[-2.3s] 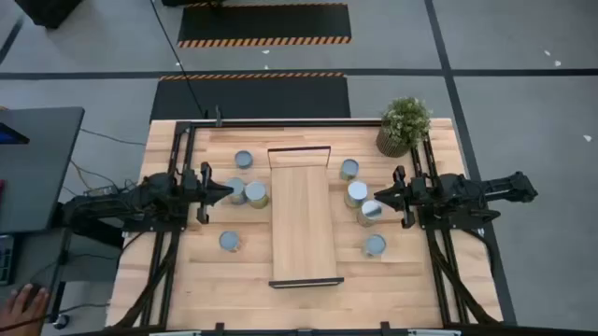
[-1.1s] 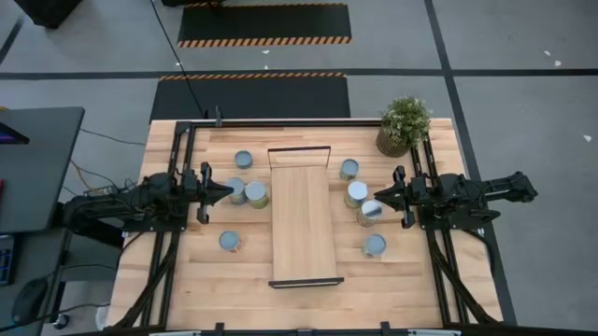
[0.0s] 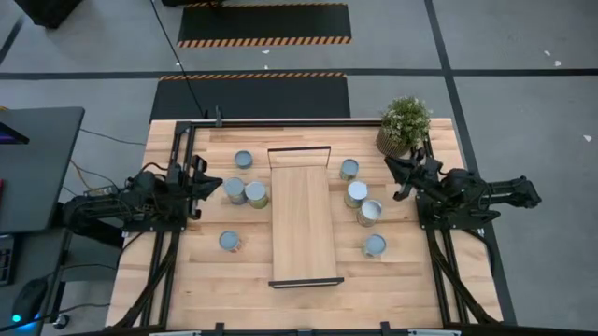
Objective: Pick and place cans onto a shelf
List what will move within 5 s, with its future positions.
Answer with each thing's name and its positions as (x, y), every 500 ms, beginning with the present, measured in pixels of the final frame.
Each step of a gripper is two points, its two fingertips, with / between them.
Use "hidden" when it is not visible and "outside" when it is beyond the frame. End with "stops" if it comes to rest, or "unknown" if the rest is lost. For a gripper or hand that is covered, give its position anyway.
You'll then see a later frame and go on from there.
robot's left gripper: (223, 180)/(223, 181) (215, 176)/(215, 177) (222, 168)/(222, 178) (219, 165)/(220, 177) (221, 167)/(222, 177) (222, 169)/(222, 180) (225, 171)/(225, 182) stops
robot's right gripper: (384, 158)/(385, 156) (387, 160)/(387, 157) (367, 169)/(369, 166) (352, 183)/(358, 169) (345, 196)/(351, 174) (346, 202)/(350, 181) (355, 205)/(357, 185) (348, 199)/(350, 180) (318, 192)/(318, 172) (316, 190)/(315, 170) (316, 188)/(314, 167)

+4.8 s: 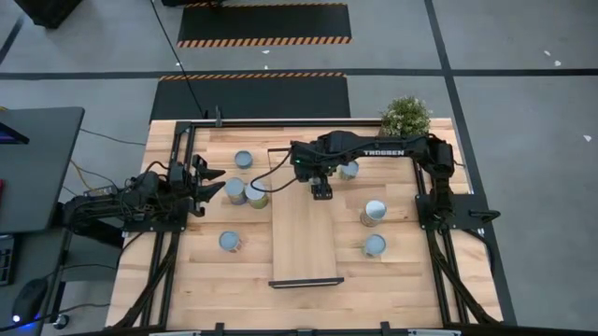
robot's right gripper: (316, 189)/(314, 168) (315, 188)/(313, 167) (316, 189)/(314, 166) (326, 189)/(324, 166) (325, 187)/(324, 167) (322, 185)/(322, 165) (330, 188)/(335, 166) (343, 200)/(350, 179) (359, 206)/(368, 187) (359, 210)/(369, 191) (350, 210)/(359, 189)

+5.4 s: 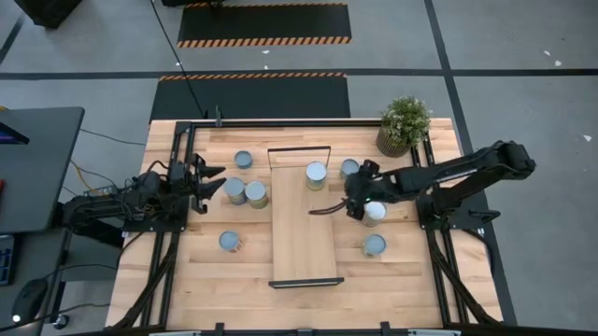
robot's left gripper: (226, 168)/(226, 178) (229, 165)/(232, 174) (222, 167)/(232, 180) (224, 185)/(233, 198) (219, 188)/(229, 201) (229, 190)/(238, 204) (232, 186)/(240, 201) (228, 186)/(236, 201) (228, 186)/(237, 202) (231, 181)/(241, 199) (240, 176)/(248, 196)
robot's right gripper: (343, 198)/(350, 177) (334, 175)/(341, 152) (329, 186)/(333, 160) (328, 190)/(332, 164) stops

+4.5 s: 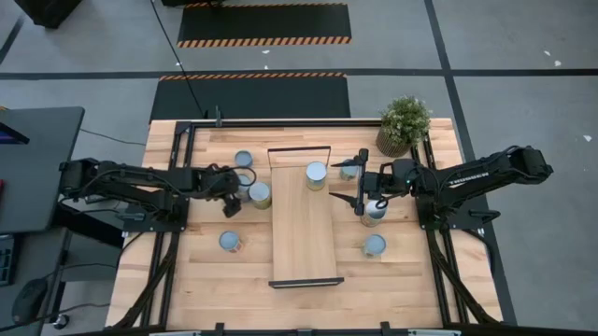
tall can with grey label: (242, 189) (243, 186) (243, 186) (248, 173) (274, 182) (288, 190) (290, 190) (290, 189) (289, 182) (289, 175) (289, 175)
robot's left gripper: (231, 181)/(241, 199) (240, 176)/(248, 196) (242, 179)/(248, 196) (243, 163)/(249, 182) (276, 170)/(279, 190) (290, 181)/(290, 199) (289, 175)/(290, 198) (290, 171)/(290, 195) (286, 164)/(287, 187) (286, 158)/(288, 181) (285, 168)/(288, 192)

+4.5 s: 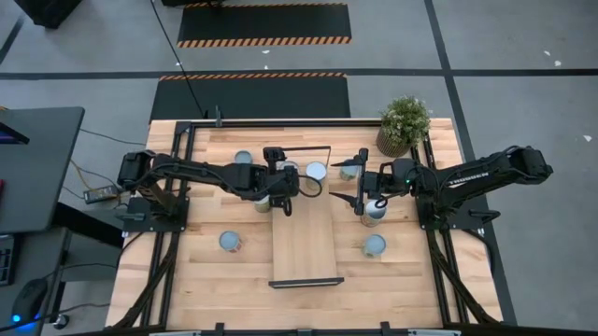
robot's left gripper: (286, 158)/(288, 181) (285, 168)/(288, 192) (266, 178)/(269, 202) (248, 182)/(255, 205) (239, 194)/(248, 215) (247, 195)/(255, 214) (255, 190)/(263, 209) (260, 191)/(267, 211) (260, 193)/(266, 210) (255, 190)/(261, 208) (263, 189)/(267, 208)

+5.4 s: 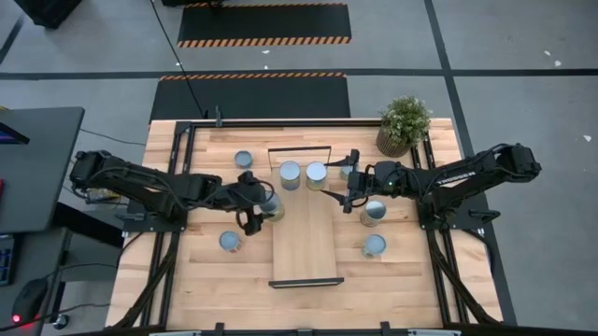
tall can with green label: (272, 206) (279, 211) (287, 213) (291, 216) (288, 214) (285, 211) (284, 208) stops
robot's left gripper: (271, 195)/(274, 215) (280, 201)/(282, 220) (286, 201)/(288, 221) (291, 205)/(293, 225) (290, 205)/(291, 225) (285, 199)/(286, 219) (283, 197)/(286, 218) (283, 194)/(285, 218) (289, 194)/(290, 218) (291, 189)/(291, 214) (294, 188)/(292, 212)

